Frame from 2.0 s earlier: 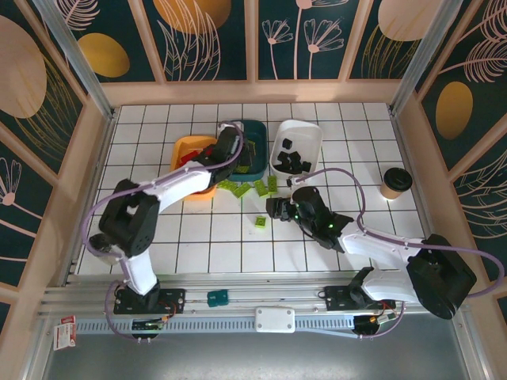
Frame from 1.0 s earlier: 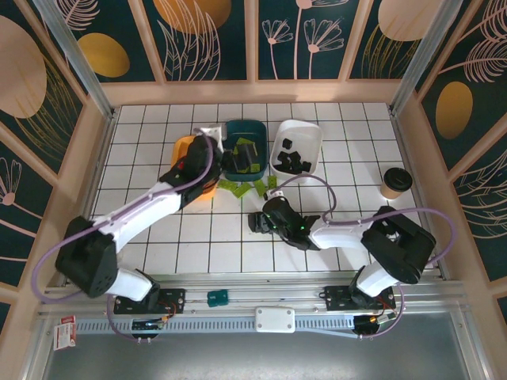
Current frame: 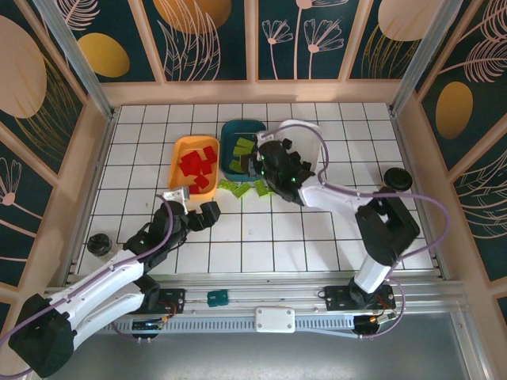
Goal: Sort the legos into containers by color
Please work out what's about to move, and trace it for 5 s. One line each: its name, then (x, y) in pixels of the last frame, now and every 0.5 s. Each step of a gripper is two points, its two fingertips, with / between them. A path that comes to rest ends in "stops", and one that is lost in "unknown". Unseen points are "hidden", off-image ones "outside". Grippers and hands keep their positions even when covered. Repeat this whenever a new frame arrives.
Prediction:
long green lego brick: (272, 184) (272, 184) hidden (272, 185) (272, 185) hidden (249, 159) (242, 157) stops
robot's right gripper: (245, 158)/(252, 157) (240, 142)/(255, 141) (253, 173)/(269, 171) (266, 194)/(284, 195) (266, 184)/(279, 185) (274, 198)/(281, 198) (245, 160)/(252, 158) (237, 147)/(249, 145) (248, 176)/(263, 173) (256, 195)/(270, 190) (262, 199)/(268, 197)

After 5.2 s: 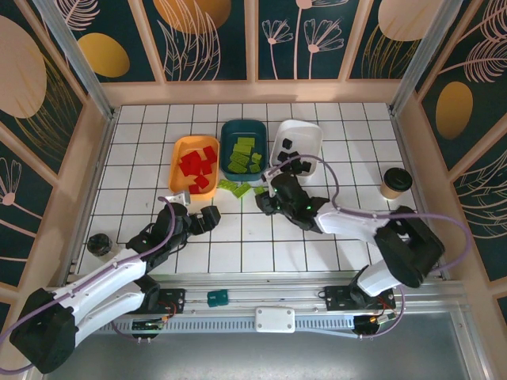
long green lego brick: (261, 195) (246, 142) (246, 148) stops
long green lego brick: (242, 189) (242, 189) (242, 189) (242, 189) (243, 193) (248, 203) (252, 213) hidden hidden hidden hidden
robot's left gripper: (193, 217)/(216, 210) (193, 218)/(216, 211) (193, 217)/(216, 211) (194, 219)/(217, 213) (194, 215)/(217, 209) (194, 215)/(217, 209) (207, 218)/(230, 216) (231, 212)/(255, 216) (246, 214)/(260, 219) (248, 218)/(254, 220) (241, 151)/(247, 151)
robot's right gripper: (259, 197)/(265, 195) (246, 144)/(251, 143) (247, 152)/(263, 150) (247, 192)/(263, 188) (245, 195)/(259, 193) (243, 190)/(254, 190) (253, 214)/(264, 213) (271, 228)/(286, 226) (287, 221)/(303, 221) (290, 220)/(307, 219) (286, 224)/(303, 223)

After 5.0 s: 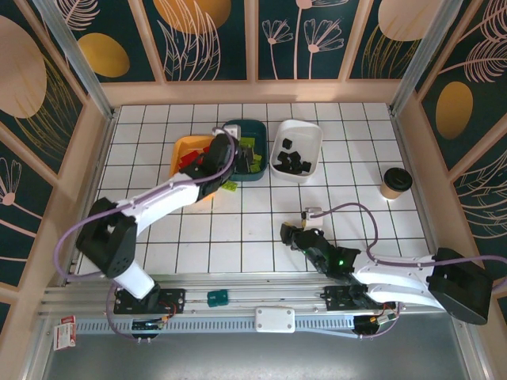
long green lego brick: (227, 185) (227, 185) (227, 185) (227, 185) hidden hidden hidden (246, 203) hidden hidden hidden
robot's left gripper: (240, 152)/(247, 152) (244, 143)/(256, 142) (237, 142)/(259, 139) (228, 191)/(251, 193) (231, 186)/(252, 186) (232, 181)/(252, 182) (234, 185)/(255, 186) (251, 204)/(272, 208) (234, 199)/(260, 203) (230, 199)/(254, 205) (234, 199)/(254, 204)

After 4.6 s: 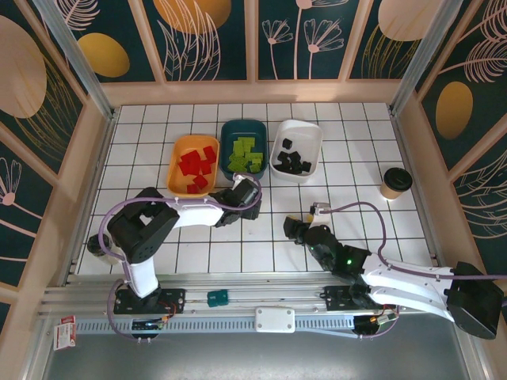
robot's left gripper: (230, 199)/(253, 204) (234, 199)/(254, 204) (237, 199)/(253, 203) (239, 155)/(256, 155) (236, 151)/(262, 150) (200, 145)/(229, 141) (161, 178)/(190, 169) (128, 188)/(156, 177) (129, 175)/(158, 168) stops
robot's right gripper: (290, 217)/(307, 217) (290, 216)/(308, 217) (291, 216)/(308, 217) (290, 216)/(308, 217) (288, 216)/(309, 216) (291, 182)/(318, 187) (315, 175)/(341, 183) (325, 171)/(350, 180) (324, 171)/(350, 179) (322, 173)/(348, 179) (353, 170)/(381, 180)

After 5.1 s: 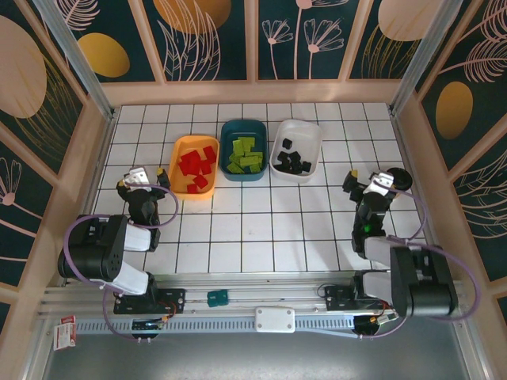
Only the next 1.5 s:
robot's right gripper: (357, 172)/(384, 182) (345, 171)/(372, 177) stops

